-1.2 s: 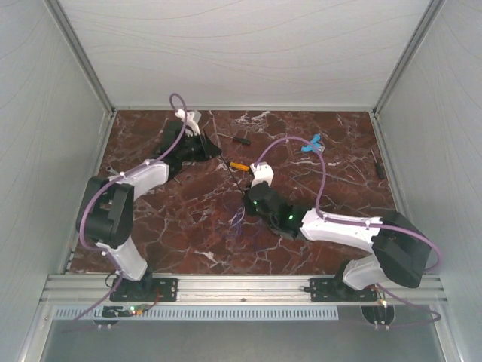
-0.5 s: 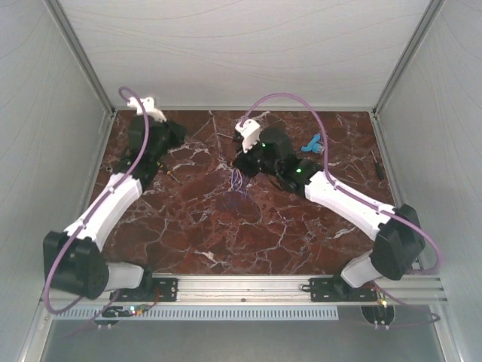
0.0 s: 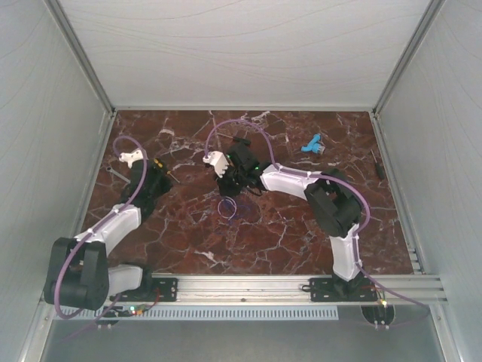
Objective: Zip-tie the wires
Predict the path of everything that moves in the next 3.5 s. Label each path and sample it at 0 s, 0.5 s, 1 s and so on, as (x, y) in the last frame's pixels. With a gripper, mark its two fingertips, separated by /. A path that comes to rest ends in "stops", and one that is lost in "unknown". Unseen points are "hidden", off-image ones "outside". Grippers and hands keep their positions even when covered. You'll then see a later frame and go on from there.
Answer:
left gripper: (171, 183)/(169, 187) (151, 147)/(172, 168) (145, 131)/(161, 134) (166, 172)/(172, 194) (172, 186)/(174, 205) (178, 180)/(176, 198) (174, 170)/(173, 189) (175, 170)/(174, 189)
right gripper: (223, 192)/(230, 194) (210, 174)/(224, 193) (259, 132)/(270, 155) (298, 179)/(303, 195) (309, 181)/(309, 199) (313, 170)/(311, 188) stops

